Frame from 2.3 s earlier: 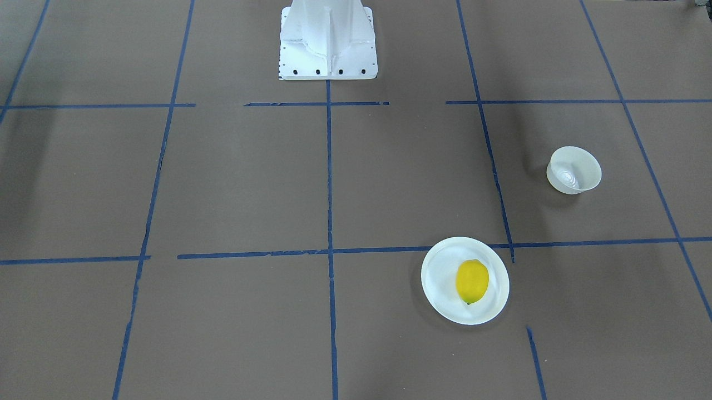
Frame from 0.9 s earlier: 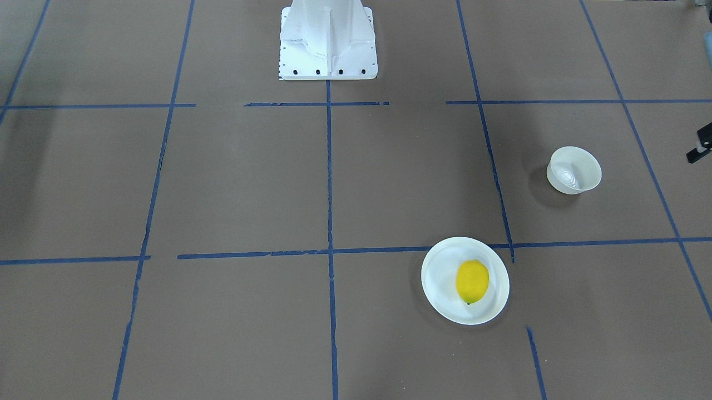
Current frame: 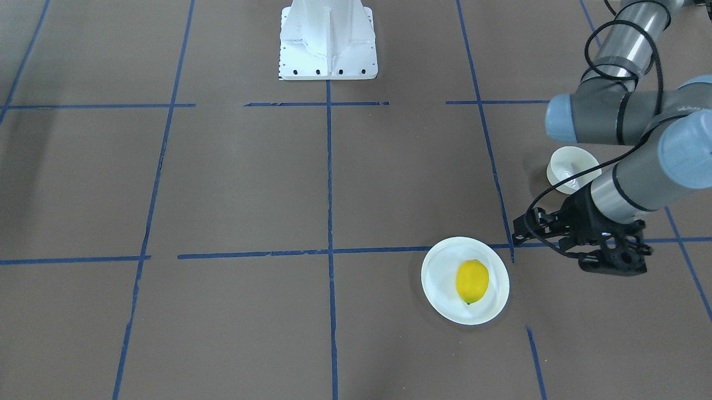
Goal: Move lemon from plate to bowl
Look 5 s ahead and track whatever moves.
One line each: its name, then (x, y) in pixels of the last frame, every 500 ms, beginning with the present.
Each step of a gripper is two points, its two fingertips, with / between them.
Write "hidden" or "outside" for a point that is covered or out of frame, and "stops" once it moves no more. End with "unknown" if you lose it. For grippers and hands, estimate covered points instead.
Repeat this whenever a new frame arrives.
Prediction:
yellow lemon: (472, 281) (472, 281) (472, 281) (472, 281) (472, 281) (488, 278) (513, 261) (552, 217) (571, 190) (570, 182) (569, 173)
robot's left gripper: (559, 246)/(516, 240) (522, 270)/(480, 268) (500, 279)/(459, 277) (491, 280)/(452, 277) (488, 284)/(450, 282) (485, 287)/(457, 287) (518, 261)/(490, 260) (567, 207)/(539, 206) (607, 172)/(581, 171) (589, 165)/(564, 166) (589, 166)/(560, 166)

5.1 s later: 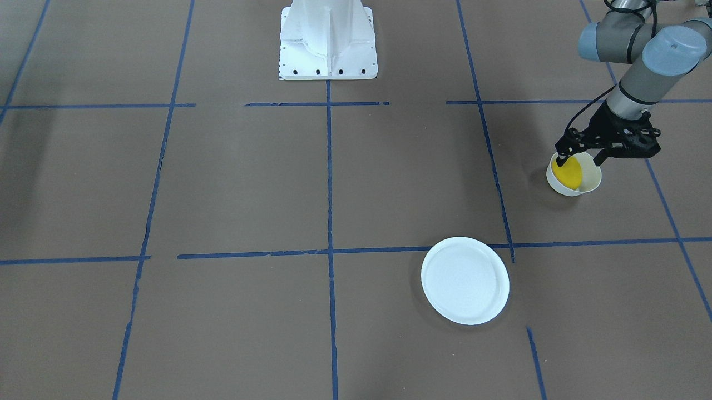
robot's left gripper: (592, 164)/(558, 164) (594, 160)/(559, 155) (656, 164)/(616, 155) outside/(694, 150) outside outside stops

